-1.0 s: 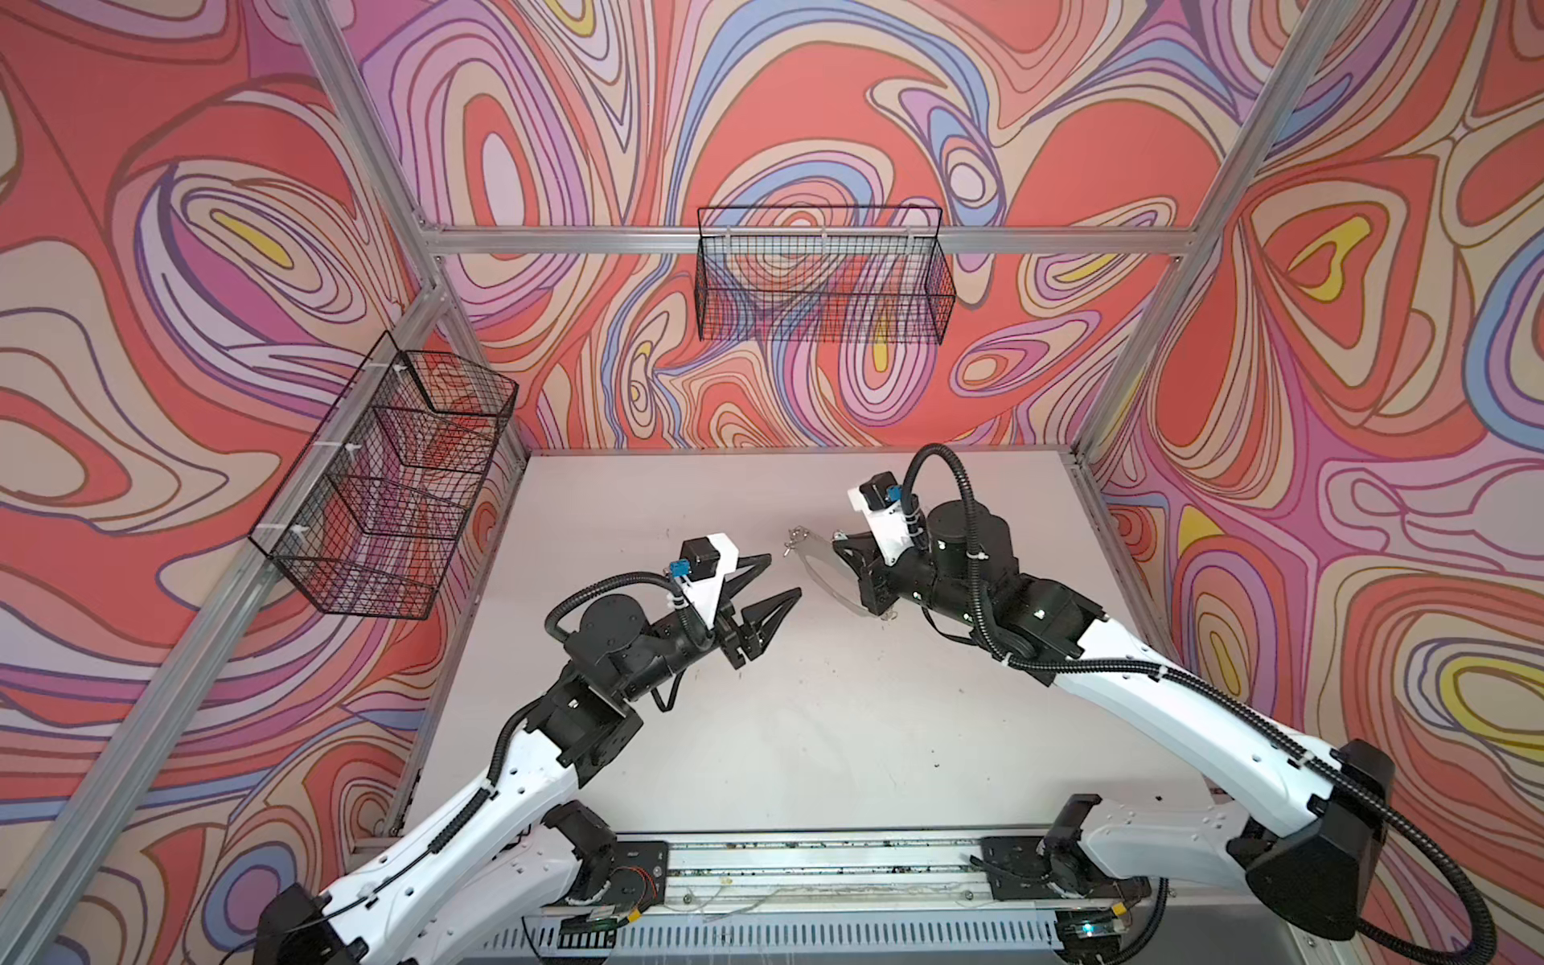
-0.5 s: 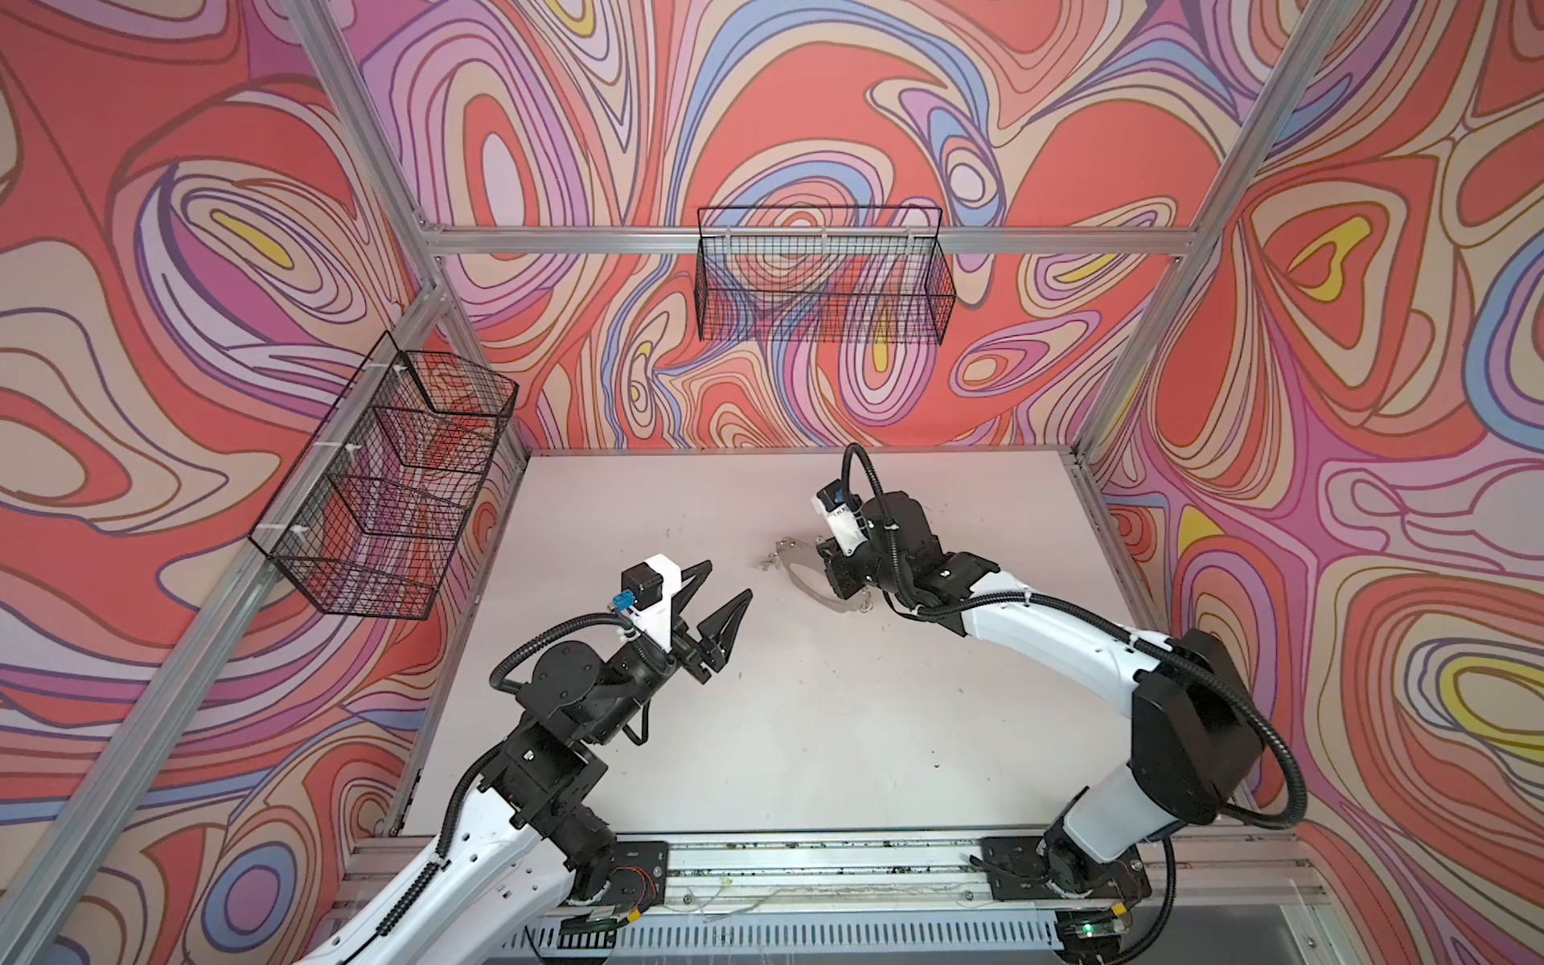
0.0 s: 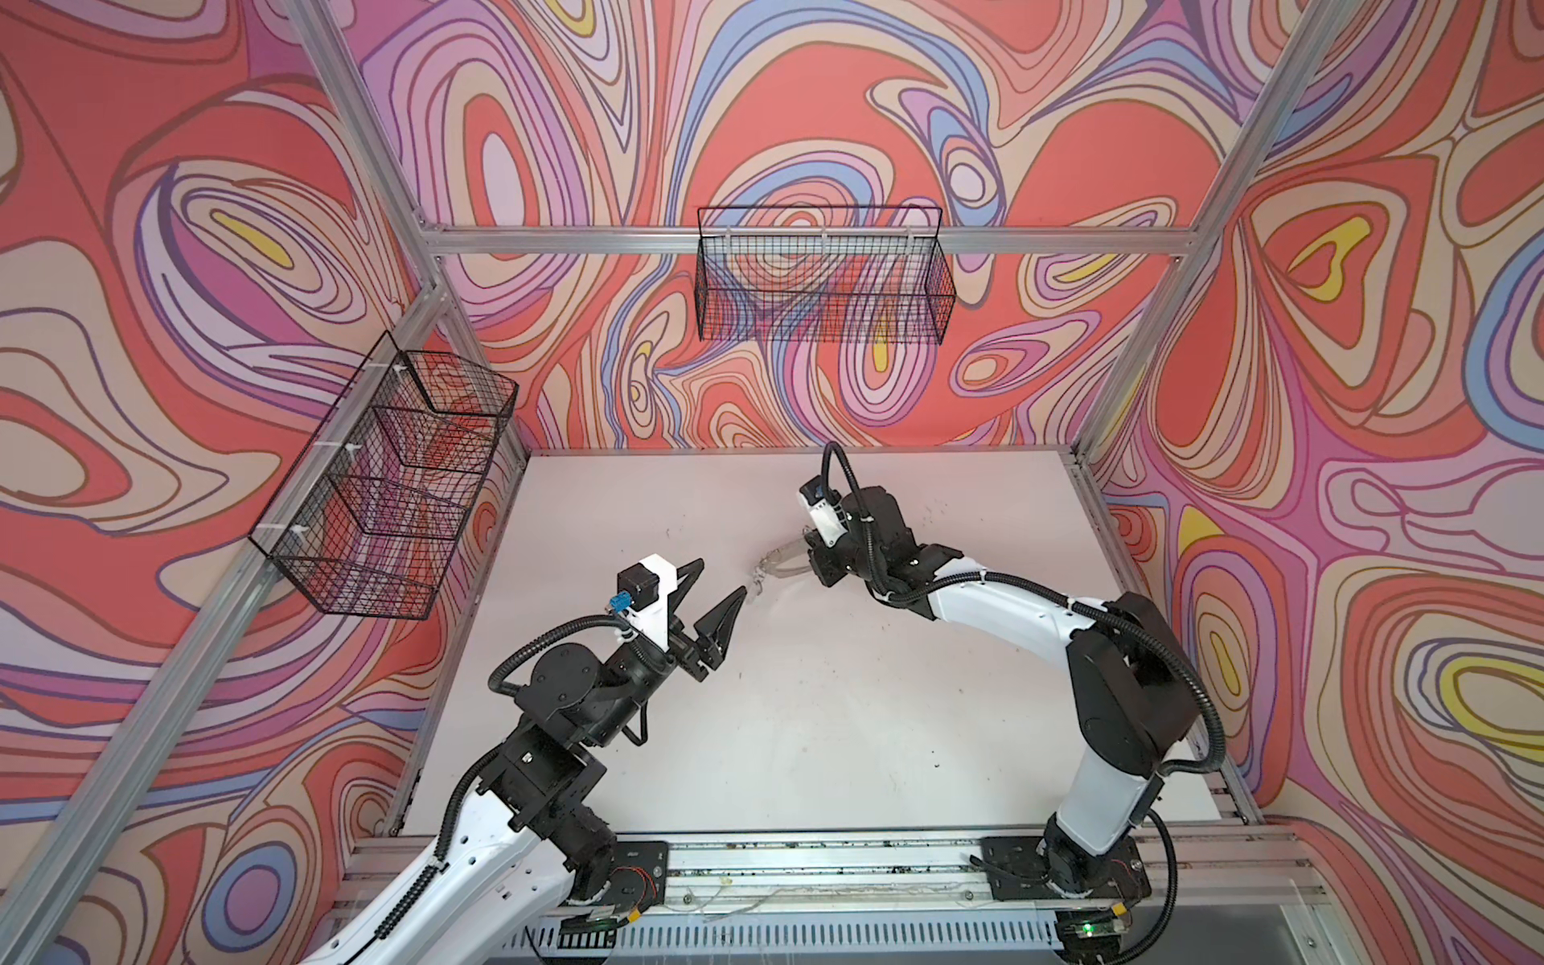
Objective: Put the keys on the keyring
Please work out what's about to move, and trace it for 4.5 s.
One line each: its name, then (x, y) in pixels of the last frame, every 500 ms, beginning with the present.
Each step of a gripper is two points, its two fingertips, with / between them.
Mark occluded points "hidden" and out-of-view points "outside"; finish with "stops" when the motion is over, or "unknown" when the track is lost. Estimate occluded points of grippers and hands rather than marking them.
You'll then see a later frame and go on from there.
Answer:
large metal keyring with keys: (796, 562) (806, 596) (820, 624) (830, 635) stops
robot's left gripper: (704, 562)/(744, 588) (710, 563)/(749, 589) (712, 565)/(751, 590) (714, 566)/(753, 591) (716, 567)/(755, 592) (687, 566)/(743, 585) (583, 589)/(646, 577) (587, 594)/(646, 590) (575, 585)/(634, 578) (585, 594)/(643, 589)
robot's right gripper: (808, 538)/(808, 537) (828, 588)/(828, 588) (849, 650)/(849, 649) (865, 686)/(869, 685) (876, 693)/(892, 689) (904, 611)/(952, 609) (965, 584)/(1031, 594) (987, 577)/(1048, 589) (986, 567)/(1043, 577) (983, 555)/(1041, 566)

